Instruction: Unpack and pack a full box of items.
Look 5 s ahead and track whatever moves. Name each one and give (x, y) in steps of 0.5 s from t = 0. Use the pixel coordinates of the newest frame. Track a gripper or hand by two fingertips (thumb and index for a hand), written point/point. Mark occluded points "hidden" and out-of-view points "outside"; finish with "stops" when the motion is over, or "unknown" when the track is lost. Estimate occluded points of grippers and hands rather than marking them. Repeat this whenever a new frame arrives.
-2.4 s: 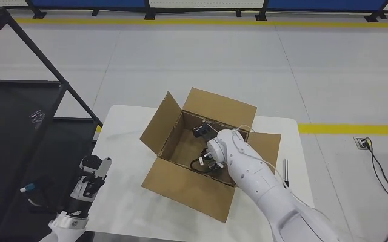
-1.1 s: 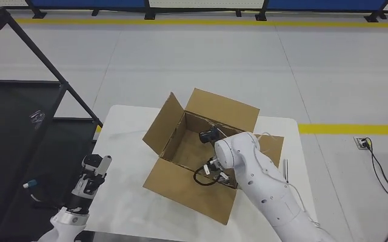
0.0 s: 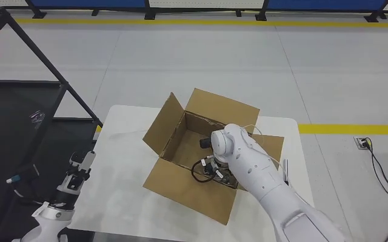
round silver metal part: (224, 177) (224, 177) (224, 177) (214, 172) (202, 167) (199, 166) (199, 166) (199, 166) (201, 166) (204, 160) (210, 151)
robot's right gripper: (200, 177)/(231, 169) (202, 178)/(233, 173) (204, 178)/(233, 174) (212, 159)/(213, 159) (212, 163)/(216, 162) (188, 164)/(218, 158) (188, 163)/(218, 164) (189, 167)/(219, 170) (196, 165)/(212, 167) (201, 154)/(210, 156) (206, 147)/(215, 148)

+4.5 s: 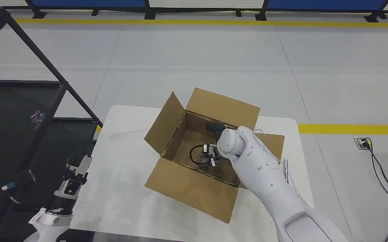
round silver metal part: (204, 160) (210, 151) (241, 154) (261, 167) (280, 179) (299, 192) (299, 194) stops
robot's left gripper: (80, 158)/(88, 158) (85, 156)/(95, 156) (99, 151)/(114, 154) (128, 153)/(151, 160) (143, 158)/(169, 167) (146, 163)/(173, 172) (152, 166)/(180, 175) (151, 167)/(178, 175) (151, 166)/(179, 174) (117, 160)/(144, 166) (72, 171)/(90, 168)
robot's right gripper: (201, 154)/(210, 156) (206, 147)/(215, 148) (238, 151)/(248, 151) (287, 179)/(297, 179) (296, 187)/(305, 189) (298, 188)/(309, 189) (300, 189)/(313, 192) (300, 188)/(315, 192) (294, 187)/(333, 202) (285, 192)/(311, 188) (267, 182)/(285, 172)

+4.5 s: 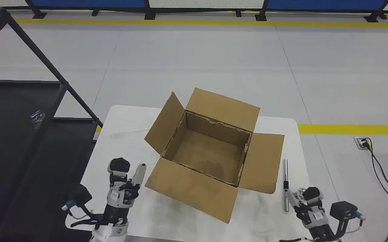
brown cardboard box: (207, 151) (207, 151) (207, 151) (204, 147) (199, 143) stops
round silver metal part: (299, 196) (299, 196) (299, 196) (299, 196) (299, 196) (299, 196) (299, 196) (299, 196) (299, 195) (305, 186) (265, 151)
robot's left gripper: (117, 160)/(144, 166) (72, 171)/(90, 168) (97, 166)/(120, 167) (88, 170)/(108, 170) (88, 172)/(108, 173) (105, 169)/(128, 172) (115, 167)/(140, 172) stops
robot's right gripper: (285, 192)/(311, 188) (267, 182)/(285, 172) (258, 168)/(274, 166) (249, 150)/(266, 153) (242, 139)/(262, 143) (280, 154)/(307, 161) (293, 172)/(322, 183) (295, 185)/(327, 198) (288, 188)/(320, 200) (299, 180)/(312, 186) (261, 148)/(276, 147)

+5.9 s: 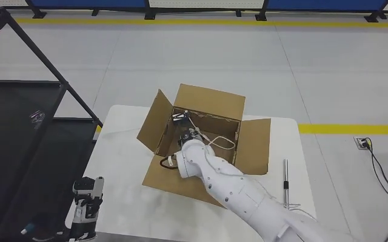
silver rod with black band: (286, 185) (286, 185) (286, 185) (286, 185) (286, 185) (286, 185) (286, 185) (286, 185) (286, 185) (287, 185) (270, 176)
robot's left gripper: (82, 180)/(100, 179) (82, 181)/(99, 181) (81, 182)/(98, 181) (93, 175)/(113, 177) (97, 175)/(118, 177) (106, 171)/(128, 174) (122, 165)/(147, 171) (116, 166)/(140, 168) stops
robot's right gripper: (182, 136)/(196, 133) (188, 145)/(201, 143) (179, 147)/(207, 143) (164, 141)/(195, 135) (156, 135)/(190, 130) (199, 151)/(239, 142) (280, 162)/(313, 165) (281, 181)/(311, 182) (281, 183)/(295, 183) (280, 185)/(291, 184) (284, 185)/(287, 185)

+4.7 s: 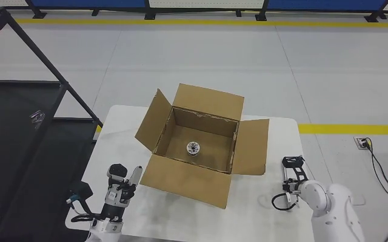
silver rod with black band: (287, 185) (259, 169) (231, 154) (202, 138) (199, 129) (210, 151) (207, 152) stops
robot's left gripper: (116, 166)/(140, 168) (116, 166)/(140, 168) (116, 166)/(140, 168) (105, 170)/(128, 170) (101, 170)/(123, 171) (106, 168)/(128, 170) (106, 170)/(134, 173) (109, 167)/(136, 170) (113, 166)/(138, 167) (111, 139)/(138, 135) (130, 130)/(158, 133)
robot's right gripper: (282, 185)/(288, 184) (286, 180)/(287, 180) (289, 138)/(290, 138) (200, 141)/(202, 140) (199, 131)/(200, 130) (212, 147)/(213, 146) (202, 152)/(215, 145) (188, 155)/(216, 143) (186, 164)/(219, 149) (229, 138)/(246, 139) (267, 138)/(274, 148)

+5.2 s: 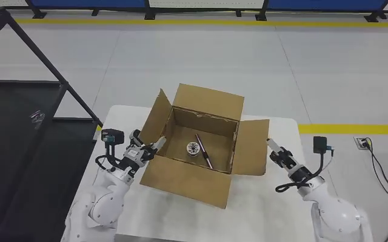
robot's left gripper: (138, 132)/(166, 138) (153, 137)/(181, 147) (161, 139)/(188, 145) (161, 140)/(188, 143) (161, 138)/(189, 141) (127, 143)/(153, 140) (138, 140)/(162, 141) (145, 148)/(168, 156) (151, 156)/(173, 169) (141, 166)/(165, 179) (156, 184)/(175, 206)
robot's right gripper: (268, 140)/(275, 151) (244, 144)/(253, 149) (218, 134)/(226, 140) (203, 133)/(219, 139) (200, 133)/(218, 140) (218, 129)/(229, 135) (245, 132)/(251, 143) (241, 130)/(245, 142) (242, 130)/(244, 142) (253, 122)/(249, 135) (257, 114)/(250, 127)

